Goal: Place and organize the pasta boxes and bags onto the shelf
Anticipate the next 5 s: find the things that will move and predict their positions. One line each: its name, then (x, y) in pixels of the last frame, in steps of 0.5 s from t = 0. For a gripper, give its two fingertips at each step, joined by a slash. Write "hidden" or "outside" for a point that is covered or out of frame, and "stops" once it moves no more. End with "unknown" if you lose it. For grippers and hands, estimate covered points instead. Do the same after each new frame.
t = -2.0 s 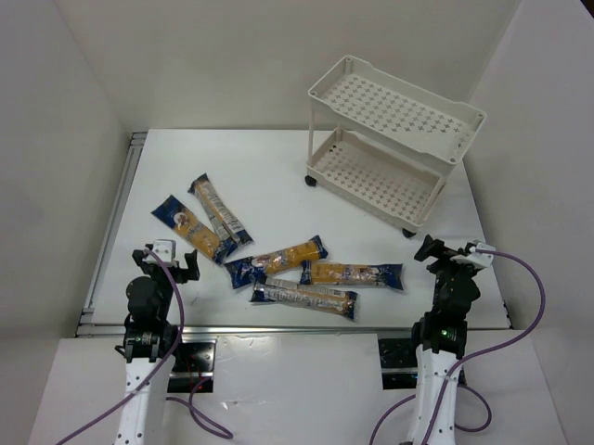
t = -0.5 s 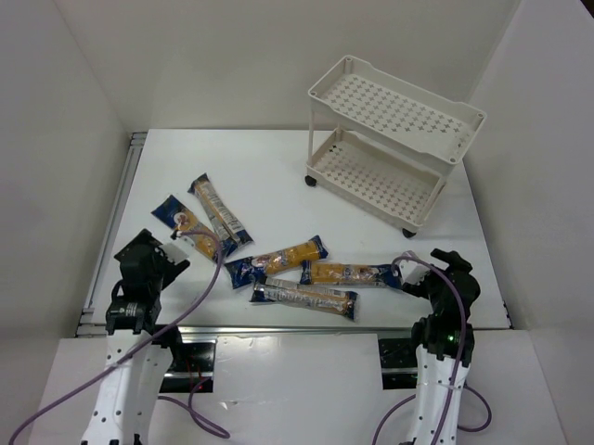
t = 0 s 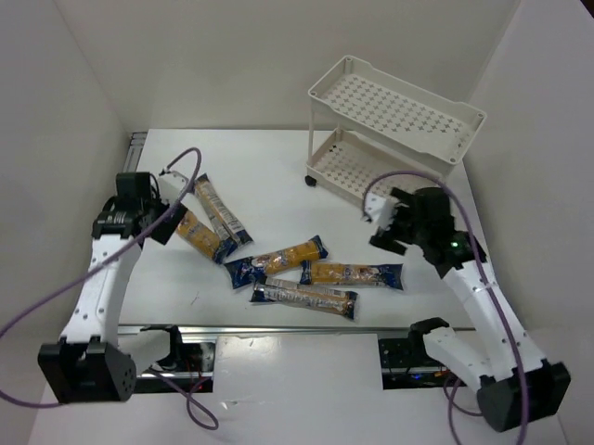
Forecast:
yellow and blue spaghetti bag: (352, 274) (352, 274) (352, 274) (351, 271) (343, 236) (359, 190) (369, 175) stops
robot's left gripper: (133, 213)/(163, 230) (171, 234)/(199, 240) (172, 234)/(199, 237) (171, 234)/(198, 237) (170, 233)/(197, 236) (168, 233)/(195, 236) (167, 232)/(195, 236) (167, 232)/(195, 236) (167, 232)/(195, 235) (159, 231)/(189, 232) (150, 229)/(181, 230)
robot's right gripper: (388, 235)/(401, 205) (352, 267)/(356, 238) (347, 286)/(348, 258) (348, 278)/(349, 267) (339, 236)/(342, 225) (353, 187)/(358, 178) (361, 174)/(366, 165) (363, 176)/(375, 157) (328, 200)/(341, 171) (314, 296)/(311, 264) (297, 305)/(301, 280)

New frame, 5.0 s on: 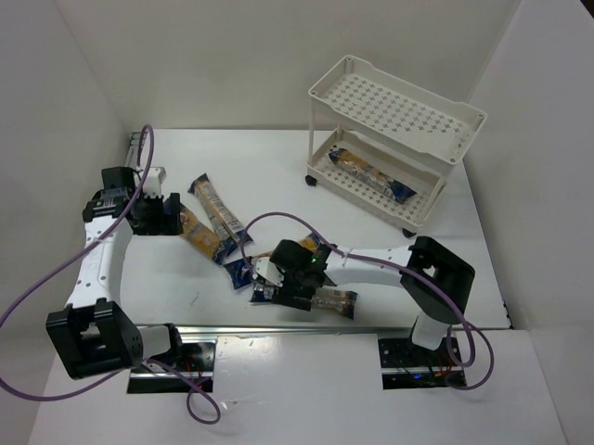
spaghetti bag with white label: (304, 297) (314, 276) (333, 234) (360, 181) (364, 175) (359, 182) stops
yellow and blue spaghetti bag: (276, 259) (276, 259) (276, 259) (276, 259) (276, 259) (276, 259) (276, 259) (276, 259) (276, 258) (280, 237) (306, 133)
robot's right gripper: (299, 305)/(302, 280) (299, 297)/(300, 285) (334, 214)/(339, 202) (364, 173)/(368, 163) (361, 173)/(366, 163) (361, 174)/(372, 154) (327, 181)/(340, 158) (287, 268)/(282, 242) (280, 269)/(275, 252) (285, 253)/(284, 243) (287, 117)/(293, 104)

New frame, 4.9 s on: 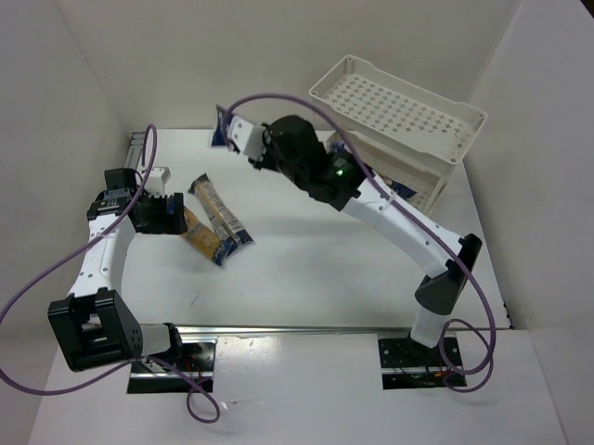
yellow and blue spaghetti bag: (281, 149) (427, 53) (401, 82) (383, 101) stops
yellow and blue spaghetti bag: (193, 230) (193, 230) (193, 230) (193, 230) (193, 230) (195, 230) (219, 224) (278, 209) (337, 194) (372, 172) (377, 153)
robot's left gripper: (157, 227)/(186, 228) (157, 227)/(186, 228) (157, 225)/(186, 226) (167, 218)/(193, 210) (177, 244)/(200, 229) (184, 238)/(203, 225) (189, 231)/(196, 228) (180, 194)/(187, 201) (323, 186)/(320, 193) (382, 157)/(378, 162) (381, 140)/(378, 146)
robot's right gripper: (277, 149)/(282, 136) (413, 50)/(424, 41) (384, 93)/(401, 75) (391, 64)/(425, 43) (413, 67)/(454, 54) (401, 81)/(436, 67) (401, 91)/(427, 79) (411, 83)/(440, 72) (429, 84)/(462, 74) (432, 107)/(464, 96) (431, 108)/(462, 96)

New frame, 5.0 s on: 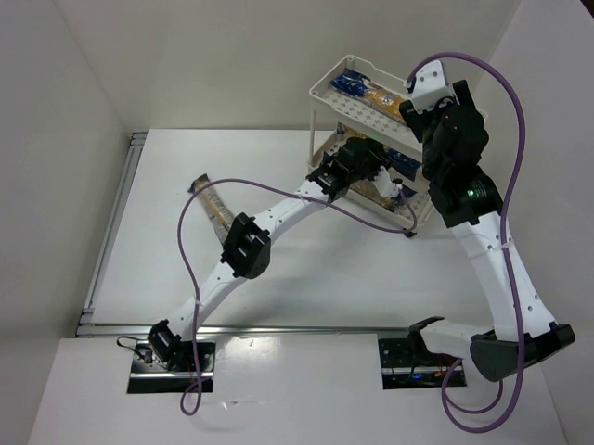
yellow and blue spaghetti bag: (377, 152) (381, 164) stops
spaghetti bag with white label: (220, 213) (220, 213) (220, 213) (220, 213) (220, 213) (220, 213) (219, 212) (215, 196) (291, 72) (395, 88) (393, 119)
robot's left gripper: (381, 140)/(378, 146) (376, 150)/(366, 168) (365, 144)/(356, 168) (308, 136)/(318, 168) (90, 184)/(127, 172) (98, 216)/(126, 196) (99, 215)/(128, 196) (97, 211)/(127, 192) (106, 202)/(136, 185) (114, 195)/(144, 180) (115, 195)/(145, 180)
robot's right gripper: (430, 108)/(463, 96) (429, 108)/(462, 96) (426, 108)/(460, 95) (368, 88)/(402, 70) (224, 143)/(246, 122) (204, 226)/(221, 205) (214, 217)/(219, 211) (213, 209)/(218, 201) (273, 70)/(282, 58) (401, 80)/(409, 69) (387, 121)/(403, 96)

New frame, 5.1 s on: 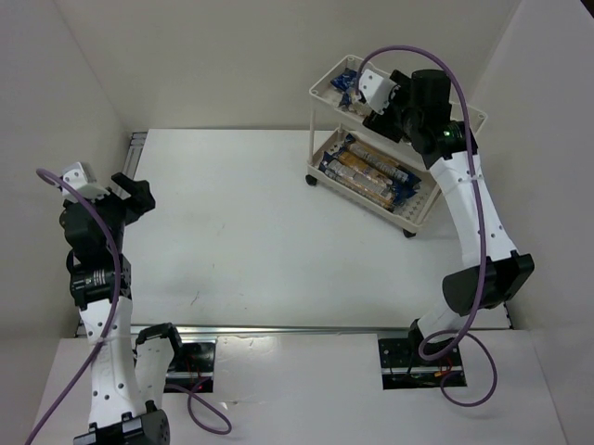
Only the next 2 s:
robot's left gripper: (115, 195)/(145, 180) (117, 198)/(147, 183) (113, 203)/(142, 187) (118, 216)/(146, 199) (121, 218)/(149, 202)
robot's right gripper: (387, 119)/(405, 92) (403, 40)/(445, 10) (381, 161)/(415, 141) (455, 205)/(503, 201) (461, 243)/(509, 249)

